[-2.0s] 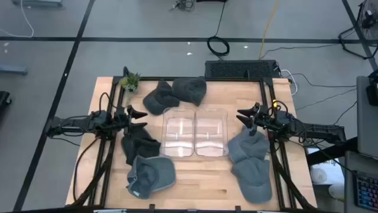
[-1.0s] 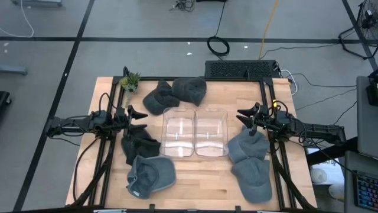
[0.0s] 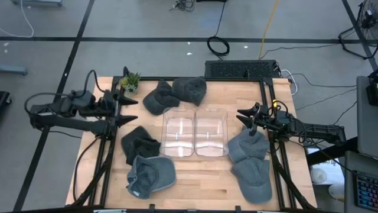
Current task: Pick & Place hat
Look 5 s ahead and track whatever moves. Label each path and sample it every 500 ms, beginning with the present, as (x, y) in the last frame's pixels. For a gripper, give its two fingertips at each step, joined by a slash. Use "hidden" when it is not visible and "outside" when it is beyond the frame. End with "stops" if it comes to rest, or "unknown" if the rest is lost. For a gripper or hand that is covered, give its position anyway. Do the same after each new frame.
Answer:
robot's left gripper: (140, 102)/(139, 117) (136, 99)/(138, 113) (133, 108)/(136, 123) (134, 124)/(136, 140) (140, 138)/(142, 154) (144, 136)/(146, 152) (149, 147)/(149, 162) (150, 151)/(151, 165) (153, 156)/(153, 165) (153, 161)/(153, 162) (150, 162)/(150, 163)

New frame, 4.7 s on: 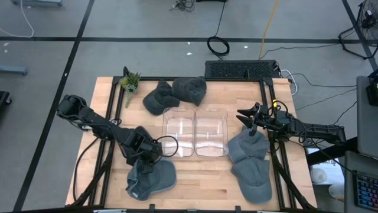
gray baseball cap: (150, 178) (148, 171) (146, 163) (144, 156) (145, 143) (148, 125) (154, 109) (165, 98) (179, 87) (186, 81) (189, 78)
robot's left gripper: (153, 162)/(153, 163) (149, 159)/(149, 160) (146, 150)/(146, 150) (145, 138)/(145, 138) (144, 123)/(144, 124) (145, 107)/(145, 107) (147, 92)/(147, 93) (154, 80)/(154, 80) (162, 71)/(162, 72) (175, 68)/(175, 68) (173, 63)/(173, 64)
robot's right gripper: (235, 117)/(237, 113) (235, 117)/(237, 113) (235, 117)/(236, 113) (235, 117)/(236, 113) (235, 117)/(236, 113) (235, 117)/(236, 113) (235, 117)/(236, 113) (235, 117)/(236, 113) (235, 117)/(236, 113) (237, 114)/(237, 112) (244, 111)/(242, 107)

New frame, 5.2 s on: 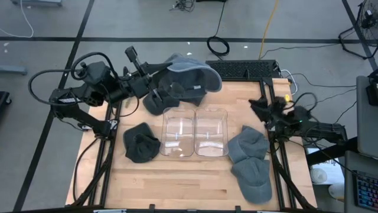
gray baseball cap: (190, 77) (189, 76) (189, 75) (191, 76) (196, 82) (197, 83) (198, 85) (200, 83) (204, 80) (207, 76) (205, 79)
robot's left gripper: (173, 63)/(173, 64) (172, 62)/(172, 62) (172, 61)/(172, 62) (174, 62)/(174, 62) (185, 70)/(185, 71) (184, 72)/(185, 72) (184, 70)/(184, 70) (182, 71)/(185, 77) (181, 75)/(185, 90) (179, 66)/(180, 78) (177, 59)/(176, 64)
robot's right gripper: (251, 104)/(249, 99) (246, 95)/(246, 85) (238, 84)/(238, 72) (232, 84)/(232, 67) (216, 86)/(219, 68) (216, 84)/(217, 74) (220, 79)/(220, 78) (224, 76)/(225, 76) (225, 80)/(225, 80) (220, 86)/(220, 86) (214, 99)/(214, 99)

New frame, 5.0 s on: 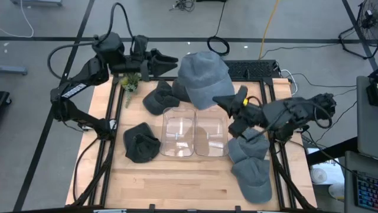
gray baseball cap: (205, 79) (202, 92) (200, 103) (198, 102) (197, 101) (193, 97) (185, 85) (183, 72) (184, 67) (178, 80) (178, 94)
robot's left gripper: (177, 59)/(176, 64) (181, 66)/(179, 69) (188, 77)/(187, 79) (190, 84)/(187, 86) (189, 86)/(189, 86) (187, 83)/(187, 83) (178, 70)/(178, 70) (176, 60)/(176, 60) (180, 59)/(180, 59) (180, 72)/(180, 72) (184, 91)/(184, 91)
robot's right gripper: (214, 99)/(214, 99) (210, 116)/(210, 116) (209, 125)/(209, 125) (206, 123)/(206, 123) (205, 124)/(205, 124) (207, 123)/(207, 121) (219, 121)/(222, 112) (226, 102)/(230, 93) (226, 86)/(230, 77) (228, 78)/(234, 69) (230, 78)/(236, 69)

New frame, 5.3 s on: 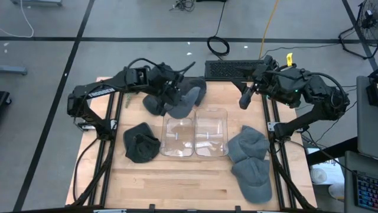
gray baseball cap: (180, 102) (181, 112) (180, 117) stops
robot's left gripper: (184, 100)/(184, 100) (185, 110)/(185, 110) (185, 115)/(185, 115) (183, 111)/(183, 112) (182, 99)/(181, 106) (172, 96)/(172, 107) (163, 92)/(164, 102) (162, 93)/(163, 105) (161, 92)/(161, 103) (161, 96)/(161, 106) (161, 100)/(160, 110)
robot's right gripper: (230, 77)/(236, 68) (230, 74)/(237, 65) (230, 74)/(237, 65) (227, 77)/(233, 68) (225, 77)/(231, 68) (225, 78)/(232, 69) (225, 78)/(232, 69) (224, 103)/(229, 90) (240, 143)/(237, 128) (258, 177)/(253, 163) (259, 183)/(256, 168)

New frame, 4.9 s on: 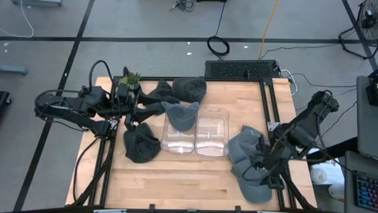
gray baseball cap: (253, 179) (253, 179) (253, 180) (254, 181) (255, 182) (254, 174) (253, 167) (246, 158) (233, 146) (217, 135) (206, 135)
robot's left gripper: (161, 100)/(160, 110) (161, 100)/(160, 110) (161, 100)/(160, 110) (161, 100)/(160, 110) (161, 100)/(160, 110) (161, 100)/(160, 110) (161, 96)/(160, 105) (158, 91)/(156, 100) (158, 94)/(157, 102) (173, 103)/(172, 112) (174, 98)/(175, 109)
robot's right gripper: (261, 185)/(257, 170) (256, 175)/(254, 161) (252, 170)/(249, 157) (251, 174)/(249, 163) (254, 172)/(254, 171) (257, 173)/(257, 173) (262, 169)/(262, 169) (257, 160)/(257, 160) (243, 145)/(243, 145) (228, 133)/(228, 133) (214, 131)/(214, 131)

